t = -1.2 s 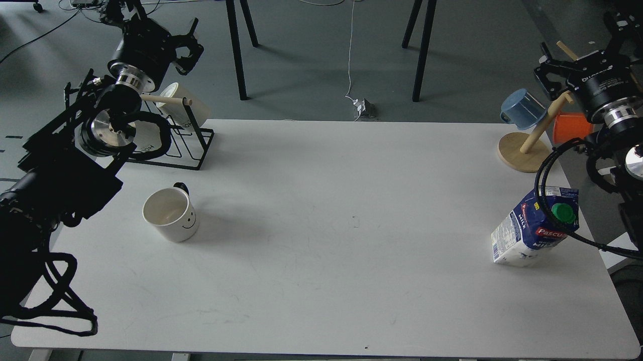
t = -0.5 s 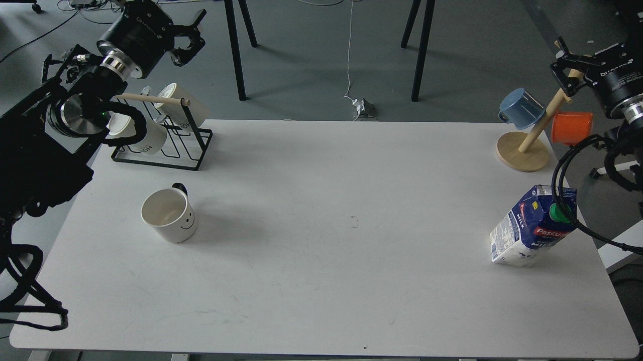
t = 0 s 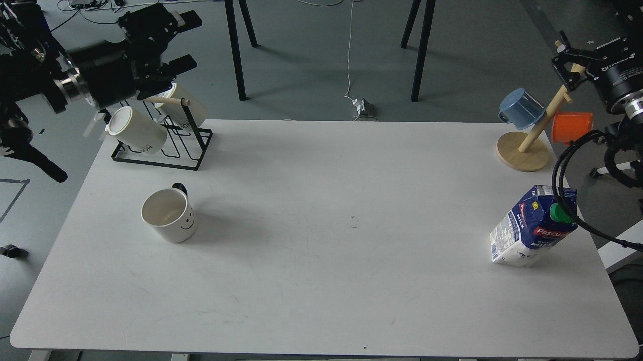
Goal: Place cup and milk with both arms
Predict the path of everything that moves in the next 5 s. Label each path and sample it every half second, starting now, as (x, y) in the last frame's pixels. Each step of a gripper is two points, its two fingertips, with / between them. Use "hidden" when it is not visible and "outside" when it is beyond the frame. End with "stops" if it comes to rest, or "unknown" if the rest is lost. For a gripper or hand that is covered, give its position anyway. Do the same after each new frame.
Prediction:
white mug with black handle: (171, 214) (171, 214) (171, 214) (172, 214) (178, 217) (197, 211) (256, 196) (339, 213) (368, 241) (358, 244) (357, 246)
robot's left gripper: (196, 25)/(191, 61) (181, 153)/(154, 151) (157, 189)/(127, 176) (165, 197)/(145, 189) (163, 199)/(160, 198) (163, 196)/(162, 196) (232, 168)/(232, 167) (365, 182)/(364, 181) (352, 217)/(350, 215) (349, 224)/(338, 214) (344, 163)/(315, 151)
robot's right gripper: (624, 8)/(562, 37) outside/(583, 20) outside/(581, 24) outside/(572, 21) outside/(571, 24) outside/(575, 22) outside/(585, 20) outside/(609, 16) outside/(616, 19) stops

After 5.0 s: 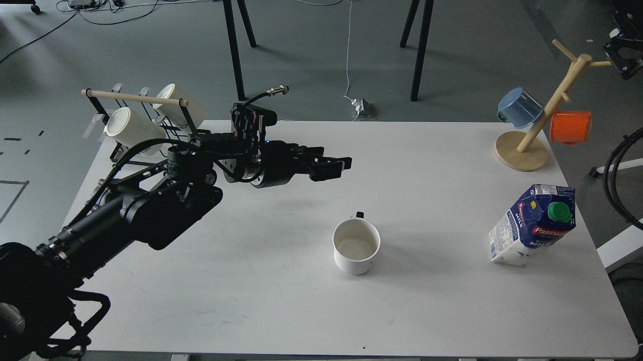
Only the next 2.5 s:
robot's left gripper: (344, 160)/(314, 149) outside/(260, 22) outside/(182, 16) outside/(184, 33) (131, 3)/(174, 43) (135, 11)/(174, 52)
robot's right gripper: outside/(616, 19) outside outside outside/(609, 272) (577, 283)/(530, 291) (551, 258)/(505, 266)

